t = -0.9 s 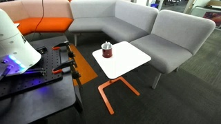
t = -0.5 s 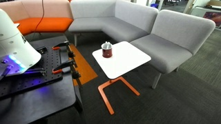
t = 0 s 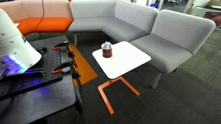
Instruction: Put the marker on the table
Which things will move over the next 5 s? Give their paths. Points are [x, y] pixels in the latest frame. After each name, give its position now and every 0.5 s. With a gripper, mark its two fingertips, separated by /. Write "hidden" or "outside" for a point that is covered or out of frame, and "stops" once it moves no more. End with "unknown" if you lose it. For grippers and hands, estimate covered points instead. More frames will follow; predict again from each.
white marker with black cap: [107, 48] [107, 48] [107, 48] [107, 48] [107, 48] [107, 48] [107, 48] [107, 48] [107, 48] [107, 46] [109, 39]
gripper: outside [96, 14]/[86, 9] [99, 26]/[89, 22] [100, 26]/[90, 23] [107, 33]/[98, 31] [108, 39]/[103, 38] [108, 44]/[104, 42] [108, 47]/[104, 45] [108, 49]/[106, 48] [108, 49]/[107, 48] [109, 36]/[107, 35]

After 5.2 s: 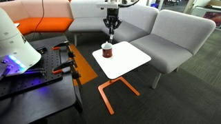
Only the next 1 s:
white marker with black cap: [112, 37] [124, 50] [123, 55]
gripper: [113, 35]/[111, 34] [125, 48]/[123, 47] [125, 53]/[122, 53]

